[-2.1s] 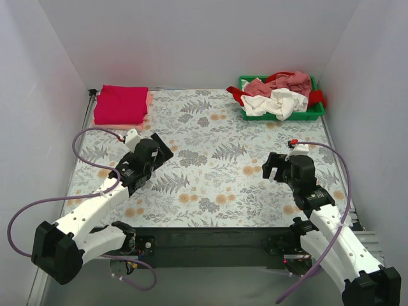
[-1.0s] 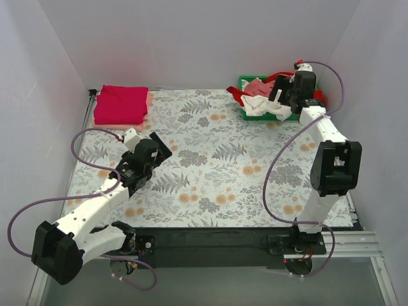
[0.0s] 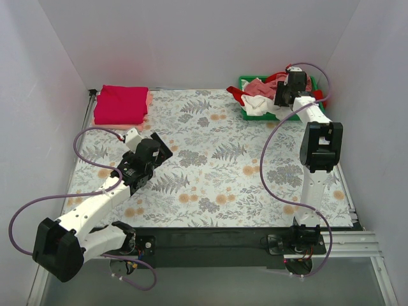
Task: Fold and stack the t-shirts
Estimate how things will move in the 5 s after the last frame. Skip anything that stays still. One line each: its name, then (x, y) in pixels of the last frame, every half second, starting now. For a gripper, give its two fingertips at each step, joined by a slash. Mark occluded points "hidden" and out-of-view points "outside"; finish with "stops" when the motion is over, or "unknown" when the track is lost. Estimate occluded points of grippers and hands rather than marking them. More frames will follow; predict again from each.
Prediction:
white Coca-Cola t-shirt: (275, 103) (275, 103) (280, 84) (294, 70) (247, 91) (213, 151) (216, 168) (217, 169) (217, 169) (215, 164) (210, 143)
robot's left gripper: (148, 161)/(167, 148) (148, 161)/(167, 148) (148, 160)/(167, 146) (148, 160)/(167, 146) (150, 161)/(169, 148) (150, 160)/(168, 146) (151, 177)/(169, 162) (152, 185)/(169, 171) (149, 173)/(163, 156) (162, 161)/(162, 160) (146, 124)/(146, 123)
robot's right gripper: (277, 102)/(287, 103) (283, 103)/(283, 103) (301, 60)/(301, 60) (316, 18)/(316, 18) (251, 34)/(251, 34) (230, 51)/(230, 51) (275, 159)/(275, 159) (274, 157)/(274, 157) (274, 157)/(274, 157) (273, 157)/(273, 157) (283, 133)/(283, 133)

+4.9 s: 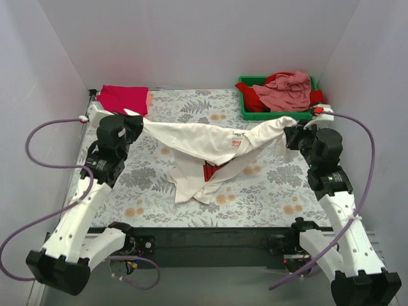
white Coca-Cola t-shirt: (209, 150) (213, 122) (218, 148) (221, 183) (226, 190) (226, 190) (226, 190) (226, 190) (225, 187) stops
robot's left gripper: (140, 117)/(141, 116) (67, 92)/(68, 91) (41, 95)/(42, 95) (115, 165)/(125, 147) (132, 143)/(143, 125) (195, 158)/(214, 156) (202, 161)/(209, 163) (200, 154)/(202, 155) (177, 128)/(185, 130) (176, 131)/(194, 130) (190, 161)/(209, 159)
robot's right gripper: (287, 127)/(287, 127) (335, 95)/(335, 95) (347, 72)/(347, 72) (242, 119)/(258, 119) (252, 146)/(270, 148) (261, 176)/(280, 181) (263, 177)/(281, 183) (264, 176)/(282, 182) (262, 176)/(281, 180) (262, 178)/(281, 183) (266, 180)/(285, 188)

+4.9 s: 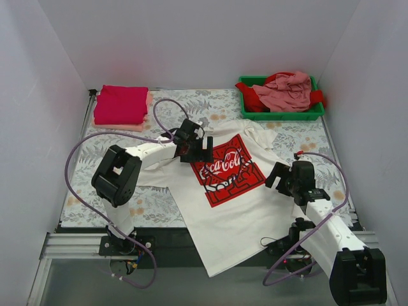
white Coca-Cola t-shirt: (224, 187) (217, 179) (201, 172) (208, 152) (209, 147) stops
robot's left gripper: (194, 161)/(213, 161) (172, 158)/(189, 149) (167, 177)/(185, 166) (197, 161)/(214, 153) (203, 148)/(219, 140) (163, 183)/(182, 172) (153, 199)/(168, 189) (155, 189)/(168, 182) (164, 180)/(167, 178) (166, 184)/(167, 183) (166, 185)/(167, 185)
robot's right gripper: (266, 180)/(284, 187) (257, 165)/(275, 170) (208, 137)/(225, 135) (198, 127)/(213, 122) (220, 97)/(238, 94) (231, 156)/(248, 155) (233, 162)/(250, 160) (233, 162)/(250, 161) (234, 163)/(251, 161) (245, 185)/(263, 185) (247, 188)/(261, 190)

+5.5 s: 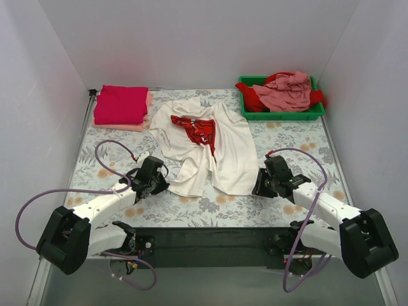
white Coca-Cola t-shirt: (208, 146) (206, 143) (209, 131) (200, 134) (192, 151) (201, 178) (210, 189) (211, 186) (212, 173) stops
robot's left gripper: (166, 185)/(167, 185) (169, 176)/(170, 176) (155, 111)/(156, 110) (87, 63)/(88, 63) outside (127, 41)/(129, 40) (168, 118)/(169, 118) (168, 100)/(169, 100) (169, 94)/(170, 93) (163, 112)/(164, 111) (158, 123)/(159, 122)
robot's right gripper: (253, 192)/(257, 193) (258, 184)/(258, 184) (286, 109)/(286, 109) (344, 76)/(344, 76) (399, 89)/(399, 89) (309, 89)/(309, 89) (278, 134)/(278, 134) (280, 124)/(280, 124) (284, 116)/(284, 116) (284, 118)/(284, 118) (287, 119)/(287, 119)

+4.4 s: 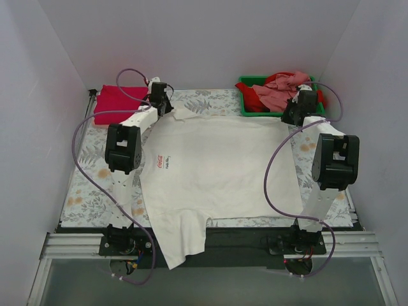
white Coca-Cola t-shirt: (212, 173) (212, 175) (214, 180) (214, 182) stops
robot's left gripper: (166, 109)/(167, 108) (158, 117)/(159, 116) (160, 134)/(161, 133) (161, 155)/(162, 154) (159, 173)/(160, 172) (160, 172)/(161, 171) (164, 158)/(165, 157) (160, 154)/(161, 154) stops
robot's right gripper: (283, 117)/(283, 117) (286, 117)/(286, 117) (289, 120)/(289, 120) (290, 119)/(290, 119) (290, 127)/(290, 127) (288, 142)/(300, 143) (214, 165)/(221, 158) (180, 176)/(184, 169) (179, 174)/(182, 169) (181, 170)/(181, 170) (183, 167)/(183, 167)

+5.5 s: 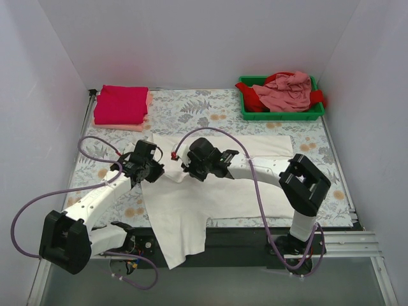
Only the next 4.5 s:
white Coca-Cola t-shirt: (214, 185) (214, 185) (214, 185) (213, 183) (212, 173) (211, 167) stops
robot's left gripper: (162, 172)/(163, 171) (153, 191)/(160, 182) (154, 182)/(168, 166) (162, 160)/(177, 146) (164, 145)/(178, 131) (164, 140)/(177, 126) (162, 152)/(177, 139) (165, 212)/(187, 202) (164, 231)/(182, 226) (169, 230)/(173, 229)
robot's right gripper: (191, 175)/(191, 175) (197, 189)/(200, 180) (210, 165)/(226, 153) (251, 147)/(268, 148) (253, 136)/(270, 137) (252, 130)/(268, 131) (256, 125)/(273, 125) (256, 148)/(274, 150) (259, 153)/(277, 155) (261, 161)/(280, 164)

